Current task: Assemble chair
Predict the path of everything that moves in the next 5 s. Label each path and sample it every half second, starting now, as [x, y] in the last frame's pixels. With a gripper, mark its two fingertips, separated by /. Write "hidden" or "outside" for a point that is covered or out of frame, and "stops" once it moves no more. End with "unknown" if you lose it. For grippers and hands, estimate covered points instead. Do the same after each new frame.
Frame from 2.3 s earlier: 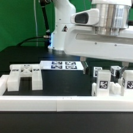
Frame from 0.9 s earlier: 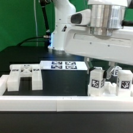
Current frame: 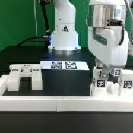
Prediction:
gripper: [100, 74]/[103, 78] [102, 74]/[104, 78] [96, 72]/[107, 80] [94, 73]/[116, 79] [91, 71]/[116, 75] [90, 68]/[117, 71] [88, 65]/[114, 68] [88, 69]/[113, 71] [86, 75]/[110, 78] [84, 83]/[107, 87] [85, 88]/[104, 91]

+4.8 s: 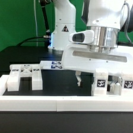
white chair leg: [101, 82] [100, 82] [99, 80] [96, 69] [90, 67] [87, 64] [81, 68] [76, 72] [72, 80] [70, 83] [70, 83]
white chair seat with leg: [113, 90] [113, 90] [111, 89] [108, 80] [102, 76] [100, 70] [95, 70] [90, 72] [89, 73] stops
gripper: [83, 87]/[106, 91] [89, 89]/[97, 90] [91, 88]/[92, 88] [88, 77]/[90, 77] [83, 72]/[85, 72] [82, 64]/[83, 64] [77, 63]/[78, 63] [73, 63]/[74, 64] [67, 65]/[75, 66] [59, 65]/[80, 67] [50, 63]/[72, 66]

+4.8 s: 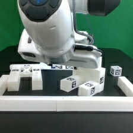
gripper: [53, 65]/[74, 68] [46, 62]/[69, 65] [42, 60]/[65, 62] [34, 62]/[58, 63] [30, 62]/[54, 63] [24, 61]/[46, 61] [25, 63]/[46, 63] [29, 68]/[50, 66] [29, 68]/[50, 66] [28, 74]/[48, 72] [28, 78]/[48, 76]

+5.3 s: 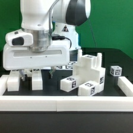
white chair backrest: [26, 76] [26, 76] [26, 76] [26, 76] [27, 76] [29, 70] [32, 59] [35, 55] [43, 46] [52, 42] [63, 41]
gripper: [27, 80]/[47, 78] [26, 80]/[46, 78] [29, 82]/[48, 80] [30, 82]/[45, 80] [33, 81]/[42, 80] [37, 75]/[46, 74] [42, 62]/[51, 61] [41, 62]/[50, 61] [51, 50]/[60, 49] [56, 47]/[65, 46] [61, 45]/[69, 46]

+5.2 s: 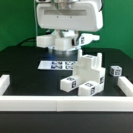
white chair backrest: [68, 40] [73, 40] [79, 39] [82, 41] [85, 43] [88, 44] [90, 45] [91, 47] [93, 47] [92, 48] [92, 50]
gripper: [65, 44]/[73, 45] [72, 43]/[80, 44] [77, 43]/[86, 44] [80, 45]/[89, 46] [82, 47]/[91, 49] [87, 48]/[96, 49] [87, 49]/[96, 51] [90, 51]/[99, 52] [92, 51]/[101, 52] [91, 52]/[100, 54] [91, 54]/[100, 55]

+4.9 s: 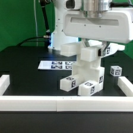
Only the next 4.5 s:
white chair leg: [70, 83] [70, 83] [69, 82] [69, 83] [68, 85] [67, 81] [69, 75] stops
white chair seat with leg: [88, 73] [88, 73] [87, 73] [87, 73] [86, 74] [86, 73] [89, 70] stops
white chair backrest: [92, 50] [91, 52] [90, 54] [90, 55] [89, 56] [88, 60] [92, 59] stops
gripper: [91, 54]/[100, 55] [90, 56]/[99, 58] [89, 59]/[98, 61] [89, 59]/[98, 61] [89, 60]/[98, 62] [85, 60]/[102, 63] [83, 60]/[104, 63] [84, 49]/[106, 51] [84, 44]/[105, 45] [79, 49]/[99, 51]

